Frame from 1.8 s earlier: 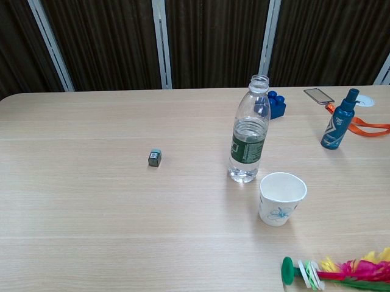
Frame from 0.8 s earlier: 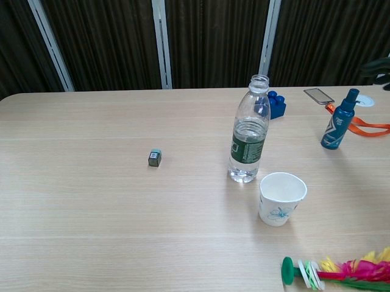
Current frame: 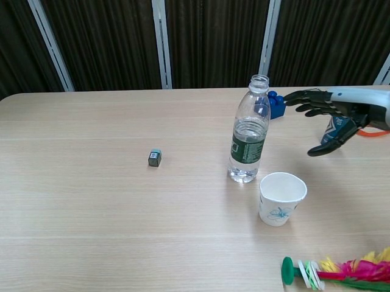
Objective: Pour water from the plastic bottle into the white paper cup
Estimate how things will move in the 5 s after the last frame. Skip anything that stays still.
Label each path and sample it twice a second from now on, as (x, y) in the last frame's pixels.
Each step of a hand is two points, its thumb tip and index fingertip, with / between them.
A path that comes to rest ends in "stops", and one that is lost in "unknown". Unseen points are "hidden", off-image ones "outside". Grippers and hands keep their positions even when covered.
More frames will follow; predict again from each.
clear plastic water bottle with green label: (249, 133) (249, 133) (249, 133) (249, 131) (250, 128) (283, 91) (361, 90) (357, 117) (354, 139) (348, 142) (342, 145)
five-fingered robot hand: (308, 153)/(283, 99) (270, 155)/(253, 108) (243, 155)/(232, 114) (233, 148)/(229, 116) (233, 139)/(235, 119) (263, 108)/(263, 85) (338, 116)/(337, 78) (342, 142)/(334, 99) (344, 163)/(331, 117) (343, 164)/(326, 121) (339, 166)/(320, 124)

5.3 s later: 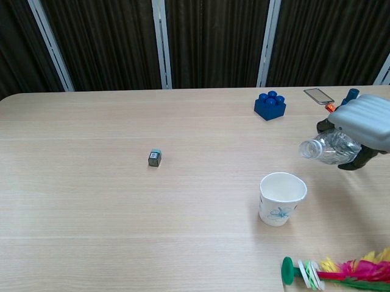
clear plastic water bottle with green label: (341, 147) (339, 150) (339, 149) (341, 148) (341, 148) (341, 148) (339, 148) (334, 142) (323, 125) (300, 117) (286, 122)
five-fingered robot hand: (338, 167)/(317, 125) (338, 169)/(315, 128) (339, 167)/(314, 127) (342, 164)/(315, 125) (343, 165)/(316, 126) (344, 164)/(316, 125) (341, 164)/(315, 125) (328, 163)/(314, 119) (306, 148)/(311, 99) (279, 131)/(286, 97) (267, 132)/(276, 102)

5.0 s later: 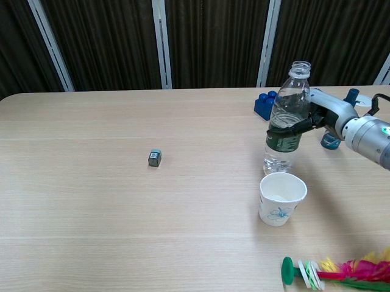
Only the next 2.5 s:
clear plastic water bottle with green label: (286, 122) (288, 124) (290, 125) (299, 128) stops
five-fingered robot hand: (267, 132)/(276, 102) (270, 139)/(266, 109) (282, 151)/(275, 97) (323, 156)/(307, 97) outside outside

